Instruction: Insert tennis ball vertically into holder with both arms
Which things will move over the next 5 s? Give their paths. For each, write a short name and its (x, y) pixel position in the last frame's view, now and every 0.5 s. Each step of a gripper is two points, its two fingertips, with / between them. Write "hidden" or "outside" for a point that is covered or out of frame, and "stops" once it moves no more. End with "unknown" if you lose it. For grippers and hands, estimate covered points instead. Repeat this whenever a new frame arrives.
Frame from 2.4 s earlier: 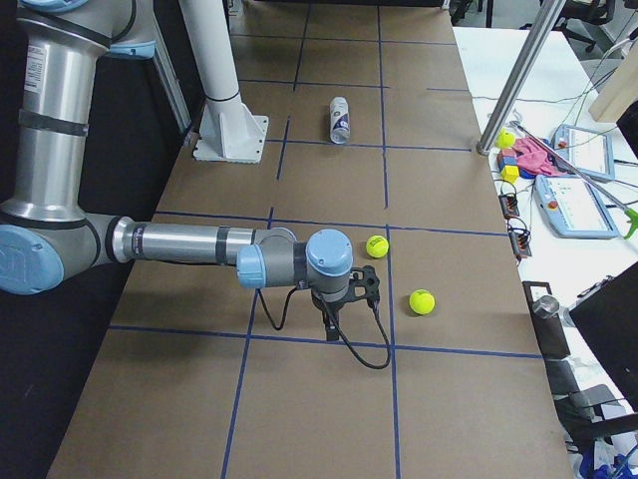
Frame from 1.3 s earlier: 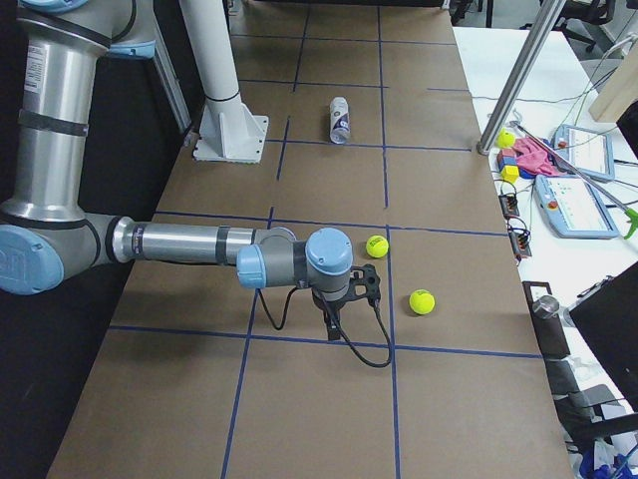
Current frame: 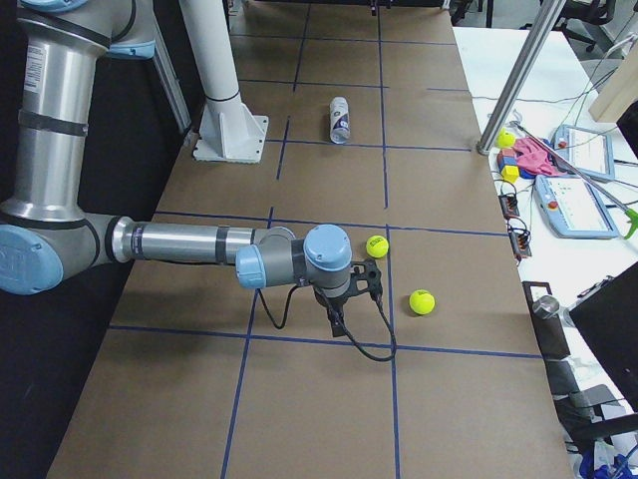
robot's left gripper: (388, 13)/(374, 19) (395, 38)/(376, 43) (381, 66)/(360, 71) (367, 89)/(345, 96) (363, 106)/(340, 112) (359, 111)/(337, 115) (352, 118)/(331, 121) (352, 123)/(331, 126) (349, 128)/(328, 130) stops

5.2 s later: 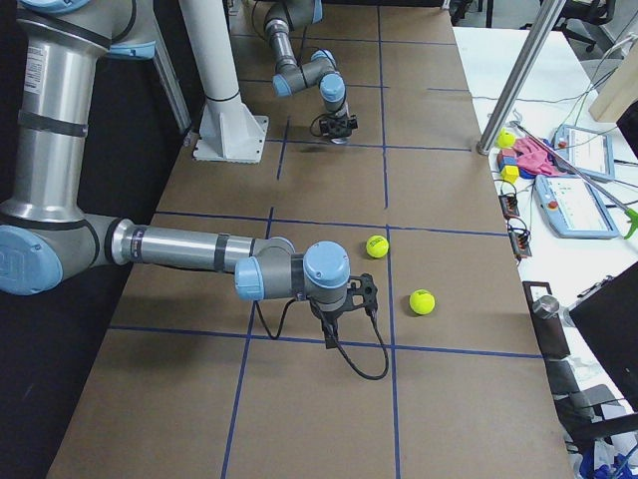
clear tennis ball can: (339, 121) (344, 109) (349, 96) (353, 88) (352, 87) (352, 87) (352, 97) (353, 107) (352, 116) (350, 121) (350, 123)
robot's left gripper: (348, 133)/(330, 135) (349, 131)/(332, 133) (357, 113)/(338, 117) (371, 90)/(350, 96) (372, 86)/(353, 92) (366, 79)/(346, 84) (369, 87)/(349, 91) (369, 98)/(349, 103) (363, 107)/(344, 112) (362, 112)/(343, 116) (362, 113)/(343, 117)

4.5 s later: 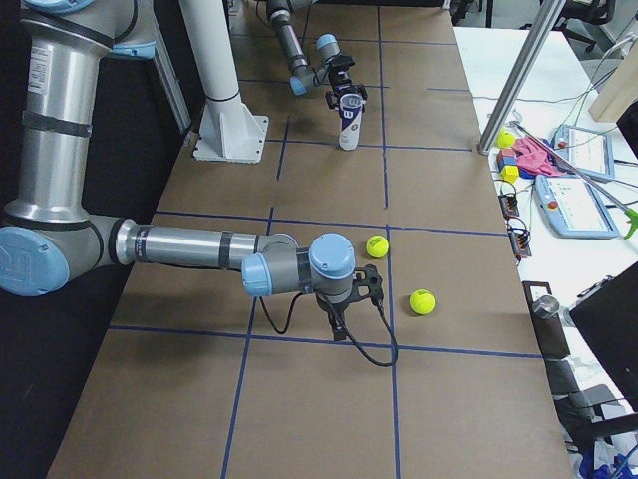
yellow tennis ball: (377, 246) (377, 246) (377, 246) (377, 246) (377, 246) (377, 246) (377, 246) (377, 246) (377, 246) (378, 241) (379, 223)
robot's right gripper: (331, 299)/(337, 332) (332, 297)/(339, 330) (340, 290)/(349, 323) (363, 254)/(372, 284) (377, 216)/(387, 241) (378, 214)/(387, 235) (376, 227)/(387, 246) (374, 235)/(386, 254) (370, 237)/(382, 256) (371, 241)/(383, 260) (375, 226)/(384, 239)

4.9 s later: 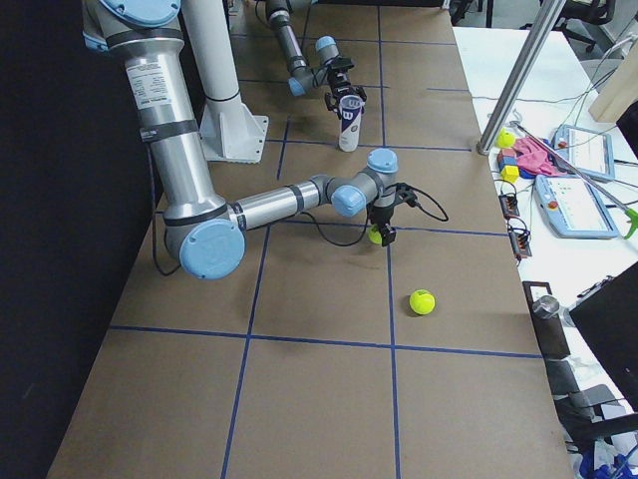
yellow tennis ball: (380, 234) (375, 189) (368, 146) (357, 104) (352, 94) (350, 101) (350, 117) (351, 139) (351, 141) hidden hidden
robot's right gripper: (375, 233)/(384, 246) (374, 195)/(381, 208) (368, 141)/(371, 155) (358, 99)/(358, 112) (349, 87)/(348, 99) (348, 86)/(347, 99) (348, 83)/(347, 100) (348, 84)/(347, 101) (356, 93)/(358, 111) (373, 117)/(381, 135) (397, 150)/(411, 167)

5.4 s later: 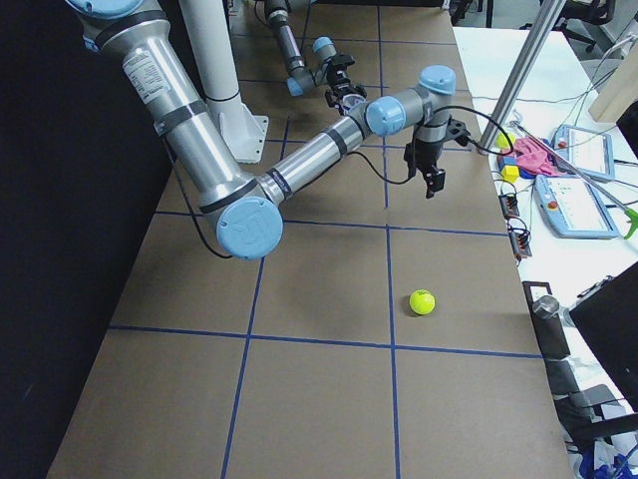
yellow tennis ball: (422, 301) (422, 301) (422, 301) (422, 301) (422, 301) (422, 301) (419, 265) (414, 205) (394, 158) (373, 111) (359, 86)
robot's right gripper: (414, 184)/(431, 204) (421, 232)/(440, 253) (417, 267)/(437, 287) (414, 286)/(436, 306) (411, 292)/(433, 311) (411, 295)/(429, 310) (418, 271)/(433, 285) (410, 207)/(422, 221) (384, 143)/(389, 157) (366, 95)/(367, 109) (354, 80)/(354, 93)

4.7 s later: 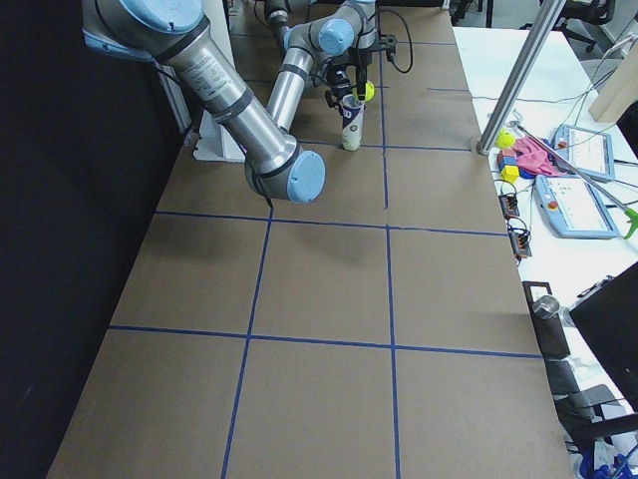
yellow tennis ball: (364, 91) (355, 83) (353, 105) (352, 121) (352, 127) stops
robot's left gripper: (363, 109)/(344, 114) (363, 109)/(343, 114) (363, 109)/(344, 114) (363, 109)/(343, 114) (363, 109)/(344, 114) (364, 106)/(345, 110) (365, 96)/(344, 100) (383, 78)/(363, 84) (399, 72)/(382, 81) (411, 63)/(396, 75) (419, 36)/(405, 51)
robot's right gripper: (360, 85)/(360, 98) (351, 79)/(351, 91) (350, 78)/(349, 93) (350, 76)/(349, 93) (353, 81)/(355, 98) (364, 104)/(370, 121) (371, 131)/(381, 148) (379, 162)/(394, 180) (382, 199)/(401, 220) (376, 229)/(397, 253) (363, 262)/(385, 289)

